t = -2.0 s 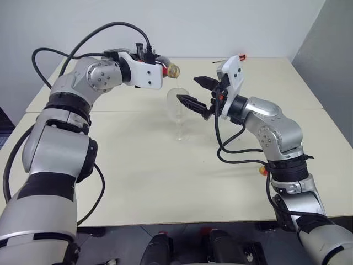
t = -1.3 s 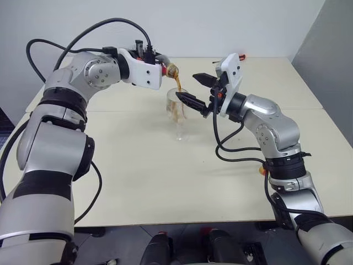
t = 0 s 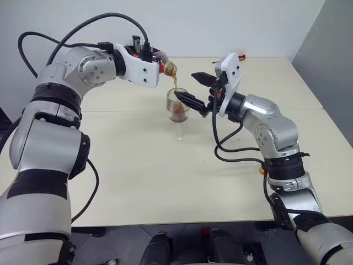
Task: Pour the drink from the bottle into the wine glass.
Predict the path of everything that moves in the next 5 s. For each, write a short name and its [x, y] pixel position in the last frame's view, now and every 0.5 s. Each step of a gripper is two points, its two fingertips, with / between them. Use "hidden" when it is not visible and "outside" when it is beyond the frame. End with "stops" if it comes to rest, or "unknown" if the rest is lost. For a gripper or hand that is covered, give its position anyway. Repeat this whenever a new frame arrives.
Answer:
left gripper: [156, 47]/[153, 64] [157, 47]/[153, 62] [157, 45]/[152, 61] [157, 47]/[152, 62] [158, 50]/[151, 64] [159, 51]/[150, 65] [160, 53]/[149, 65] [161, 53]/[148, 65] [161, 50]/[149, 62] [161, 49]/[149, 61] [162, 48]/[150, 59]
right gripper: [174, 92]/[191, 75] [174, 92]/[191, 74] [175, 91]/[192, 73] [176, 91]/[193, 74] [176, 92]/[193, 75] [175, 92]/[193, 75] [175, 91]/[192, 74] [174, 91]/[191, 74] [172, 93]/[189, 75] [171, 98]/[188, 79] [174, 103]/[190, 85]

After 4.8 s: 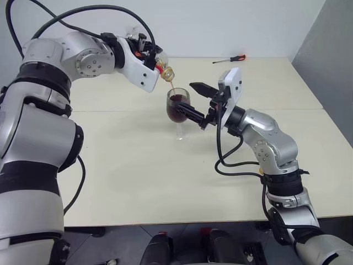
clear plastic bottle: [150, 51] [151, 49] [152, 47] [155, 46] [155, 46] [155, 46] [157, 43] [156, 38] [147, 28] [138, 18] [123, 46]
left gripper: [162, 49]/[149, 60] [163, 47]/[150, 58] [165, 45]/[151, 56] [168, 44]/[153, 54] [169, 44]/[153, 54] [169, 43]/[154, 54] [171, 40]/[155, 50] [169, 36]/[155, 46] [149, 23]/[150, 36] [129, 9]/[146, 26] [111, 42]/[134, 48]
right gripper: [174, 103]/[189, 84] [173, 105]/[191, 88] [174, 104]/[191, 87] [174, 103]/[191, 86] [173, 103]/[191, 86] [173, 102]/[191, 85] [173, 102]/[191, 85] [173, 102]/[192, 85] [173, 102]/[192, 85] [173, 103]/[193, 86] [186, 117]/[203, 95]

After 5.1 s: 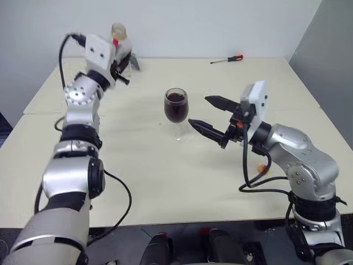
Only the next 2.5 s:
clear plastic bottle: [121, 53] [104, 89] [109, 105] [113, 117] [115, 117] [117, 117]
left gripper: [108, 49]/[131, 52] [91, 79]/[112, 80] [95, 96]/[116, 97] [96, 109]/[121, 110] [97, 122]/[123, 124] [105, 138]/[131, 139]
right gripper: [188, 120]/[205, 98] [205, 163]/[217, 136] [204, 163]/[217, 136] [204, 162]/[216, 135] [211, 167]/[224, 141] [218, 167]/[233, 145]

